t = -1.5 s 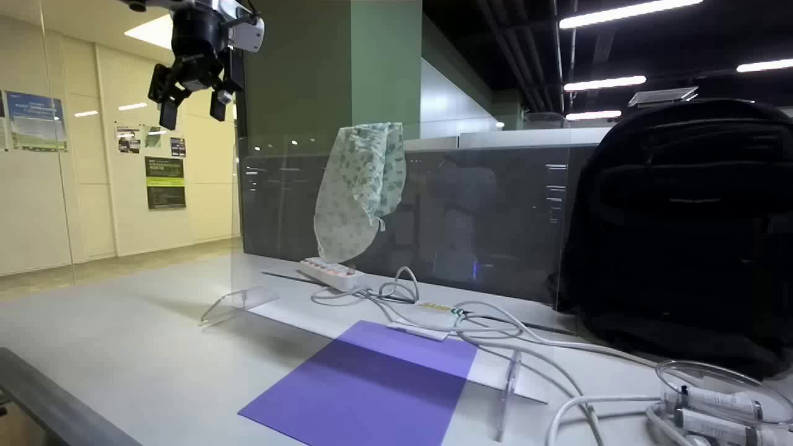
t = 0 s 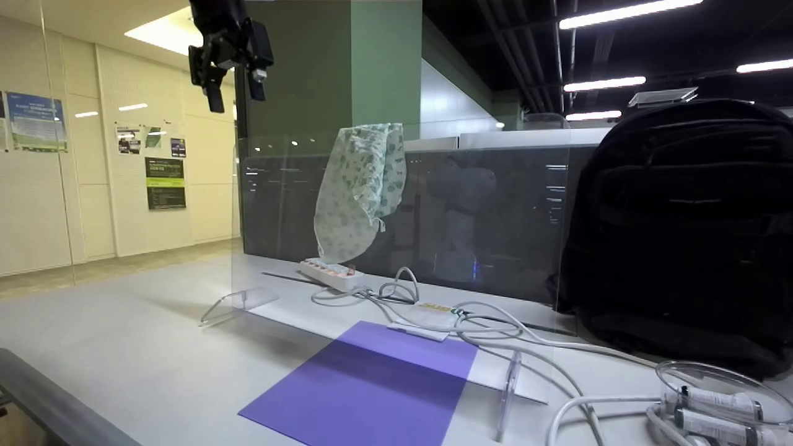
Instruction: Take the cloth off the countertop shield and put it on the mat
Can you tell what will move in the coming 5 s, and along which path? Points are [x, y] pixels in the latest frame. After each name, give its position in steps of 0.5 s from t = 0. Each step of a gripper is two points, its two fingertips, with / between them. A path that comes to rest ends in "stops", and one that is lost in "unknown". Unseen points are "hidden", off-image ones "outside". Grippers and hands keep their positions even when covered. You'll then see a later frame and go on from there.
green patterned cloth: [359, 190] [359, 190] [359, 190] [359, 190] [359, 190] [359, 190] [359, 190] [359, 190] [359, 190] [357, 192] [344, 201]
robot gripper: [217, 111]/[258, 99] [236, 104]/[276, 92] [257, 97]/[297, 88] [286, 102]/[329, 95] [316, 107]/[362, 102] [341, 114]/[390, 111] [346, 134]/[399, 128] [357, 148]/[403, 143] [367, 161]/[392, 159] [361, 165]/[368, 163] [317, 182]/[323, 182]

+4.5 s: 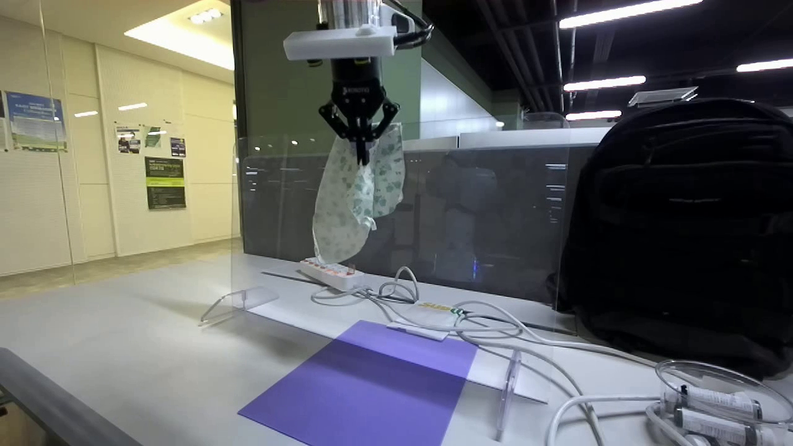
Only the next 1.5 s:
green patterned cloth: [357, 192] [343, 201] [336, 278] [330, 353]
robot gripper: [361, 165]/[367, 164] [314, 183]/[320, 183] [307, 206]/[318, 207] [304, 227]/[318, 229]

